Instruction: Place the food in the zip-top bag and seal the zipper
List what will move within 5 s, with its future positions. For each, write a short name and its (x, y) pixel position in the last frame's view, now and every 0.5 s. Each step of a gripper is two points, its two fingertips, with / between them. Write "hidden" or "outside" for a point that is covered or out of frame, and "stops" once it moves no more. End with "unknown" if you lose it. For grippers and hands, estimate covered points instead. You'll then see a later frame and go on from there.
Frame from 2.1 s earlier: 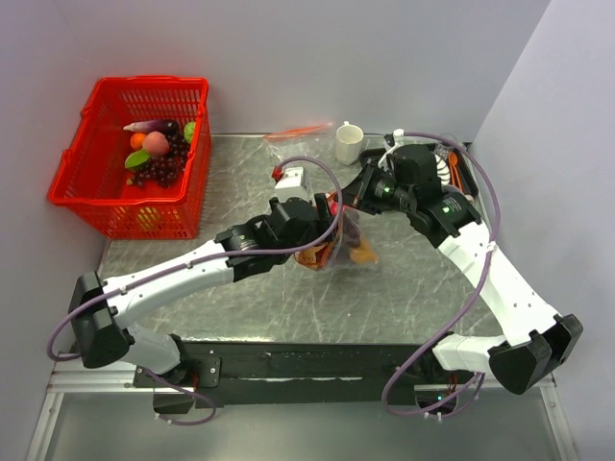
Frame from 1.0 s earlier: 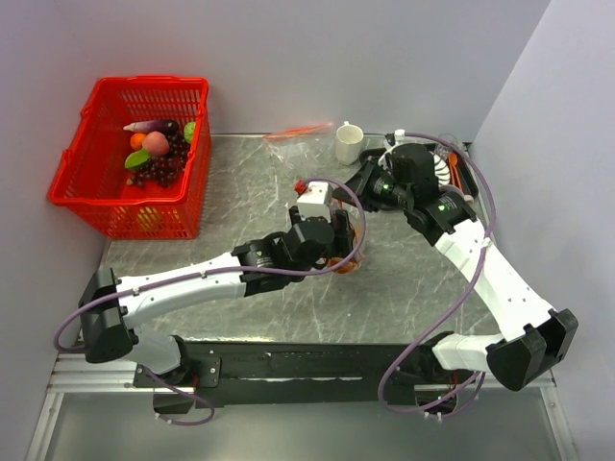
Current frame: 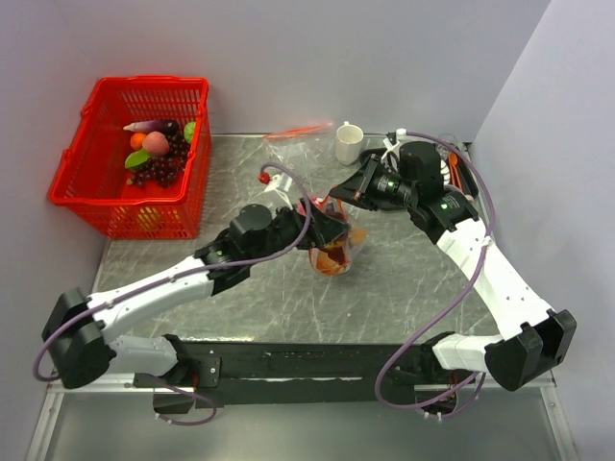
zip-top bag of toy food: (332, 236) (331, 228) (331, 231) (334, 234) (338, 236) (338, 239) (337, 241) (337, 241) (324, 235) stops
robot's left gripper: (330, 227)/(347, 225) (320, 231)/(341, 227) (316, 211)/(340, 207) (322, 216)/(352, 212) (317, 218)/(338, 217) (293, 211)/(316, 209) (318, 225)/(331, 224) (326, 221)/(326, 221) (309, 207)/(309, 207) (300, 205)/(300, 205) (302, 204)/(302, 204)
robot's right gripper: (331, 192)/(332, 192) (332, 192)/(332, 192) (332, 195)/(333, 195) (337, 192)/(337, 192) (341, 196)/(342, 196) (341, 197)/(342, 197) (341, 199)/(341, 200) (339, 199)/(349, 204) (345, 212)/(358, 215) (328, 244)/(344, 243) (311, 244)/(328, 244)

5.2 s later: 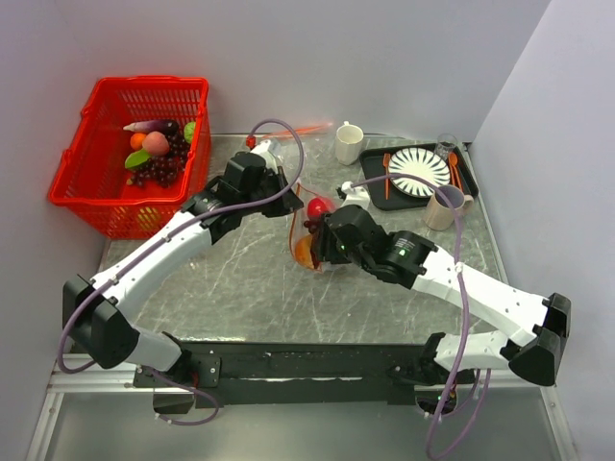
zip-top bag of toy food: (322, 230) (323, 229) (321, 229) (320, 233) (326, 238) (321, 234) (320, 232) (319, 231) (309, 250) (302, 264) (305, 265)
robot's left gripper: (302, 204)/(302, 204) (299, 203)/(299, 203) (298, 213)/(298, 213) (296, 206)/(296, 206) (293, 216)/(293, 216) (294, 215)/(294, 215) (297, 210)/(297, 210) (297, 210)/(297, 210) (306, 207)/(306, 207) (324, 219)/(324, 219) (323, 220)/(323, 220)
robot's right gripper: (314, 246)/(330, 246) (334, 248)/(335, 248) (342, 215)/(342, 215) (345, 238)/(345, 238) (347, 231)/(347, 231) (330, 243)/(348, 238) (336, 228)/(354, 223) (344, 231)/(344, 231) (288, 268)/(292, 266) (326, 216)/(340, 209) (348, 202)/(358, 198)

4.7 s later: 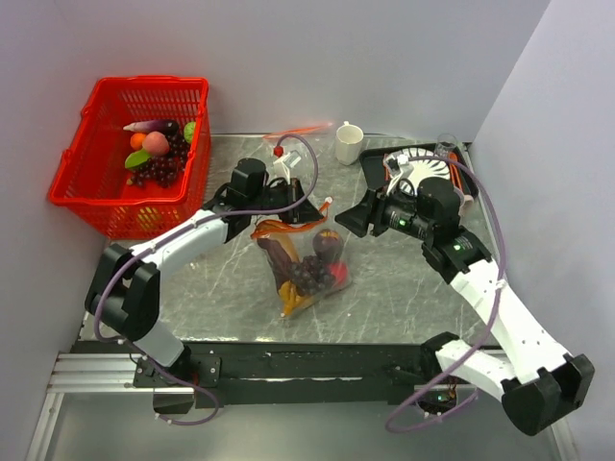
zip-top bag of toy food: (305, 263) (305, 266) (308, 268) (309, 268) (311, 261) (310, 263) (310, 263) (310, 263) (310, 263) (315, 261) (321, 258)
robot's left gripper: (325, 219)/(325, 219) (324, 223)/(324, 223) (325, 223)/(325, 223) (328, 223)/(328, 223) (316, 205)/(331, 215) (326, 187)/(337, 205) (340, 215)/(346, 228) (336, 213)/(341, 224) (334, 213)/(339, 223) (335, 218)/(335, 218) (336, 216)/(336, 216)
robot's right gripper: (336, 216)/(349, 211) (346, 209)/(355, 202) (343, 213)/(346, 205) (334, 220)/(335, 216) (336, 223)/(336, 223) (332, 229)/(332, 229) (332, 229)/(332, 229) (331, 229)/(331, 229) (331, 228)/(331, 228) (331, 228)/(331, 228) (342, 217)/(342, 217)

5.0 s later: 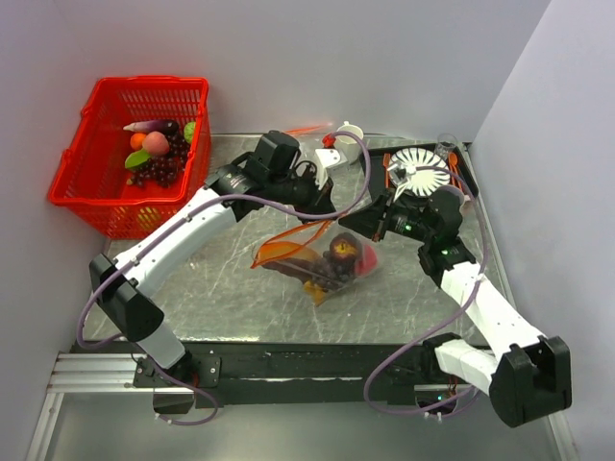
zip-top bag of toy food: (320, 259) (336, 245) (327, 244) (337, 250) (332, 246) (331, 244) (333, 244) stops
robot's left gripper: (336, 216)/(336, 216) (326, 224)/(326, 224) (319, 230)/(319, 230) (325, 224)/(325, 224) (336, 213)/(336, 213) (334, 220)/(334, 220) stops
robot's right gripper: (341, 218)/(341, 218) (376, 199)/(376, 199) (368, 201)/(383, 200) (364, 201)/(382, 196) (350, 222)/(363, 213) (310, 258)/(313, 253) (291, 245)/(303, 234) (287, 250)/(303, 236) (299, 248)/(309, 239) (308, 242)/(308, 242) (313, 237)/(313, 237)

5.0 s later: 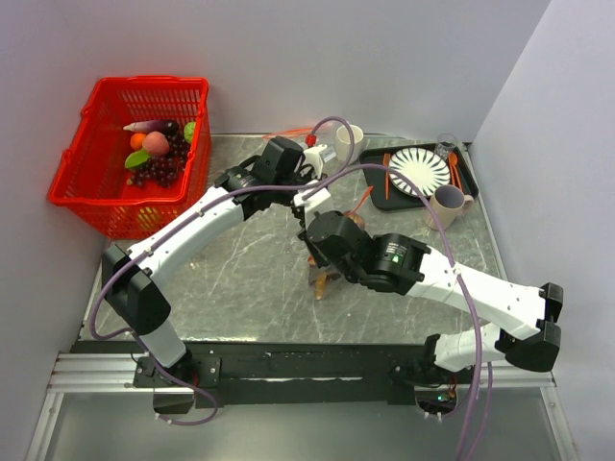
zip-top bag of toy food: (336, 246) (339, 247) (336, 244) (335, 245) (335, 247) (335, 248) (335, 250) (339, 240) (337, 253) (341, 255) (343, 256)
robot's left gripper: (336, 223)/(336, 223) (336, 223)/(336, 223) (334, 222)/(334, 222) (332, 221)/(332, 221) (334, 220)/(334, 220) (334, 218)/(334, 218) (333, 219)/(333, 219) (333, 221)/(333, 221) (338, 224)/(338, 224) (340, 227)/(340, 227) (344, 233)/(344, 233)
robot's right gripper: (313, 237)/(313, 237) (323, 240)/(323, 240) (323, 236)/(323, 236) (316, 235)/(326, 233) (322, 226)/(339, 222) (323, 233)/(323, 233) (316, 242)/(316, 242) (317, 250)/(317, 250) (327, 231)/(336, 227) (357, 202)/(391, 206) (352, 200)/(375, 214)

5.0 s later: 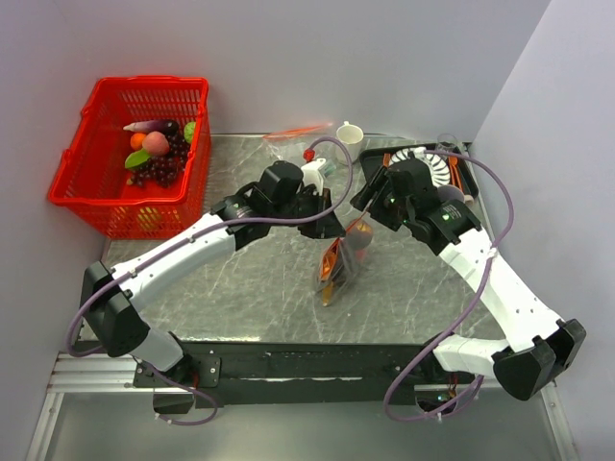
zip-top bag of toy food: (343, 256) (342, 256) (347, 252) (365, 231) (371, 226) (373, 227) (375, 227) (359, 238) (342, 245) stops
robot's left gripper: (345, 233)/(345, 233) (345, 234)/(345, 234) (343, 232)/(343, 232) (337, 231)/(349, 238) (331, 236)/(353, 254) (347, 264)/(367, 281) (363, 265)/(363, 265) (331, 236)/(331, 236) (322, 201)/(322, 201) (308, 237)/(308, 237) (301, 211)/(301, 211)
robot's right gripper: (353, 201)/(374, 213) (363, 207)/(363, 207) (372, 198)/(372, 198) (383, 195)/(383, 195) (389, 193)/(389, 193) (389, 195)/(389, 195) (388, 195)/(388, 195) (381, 202)/(381, 202) (366, 213)/(366, 213) stops

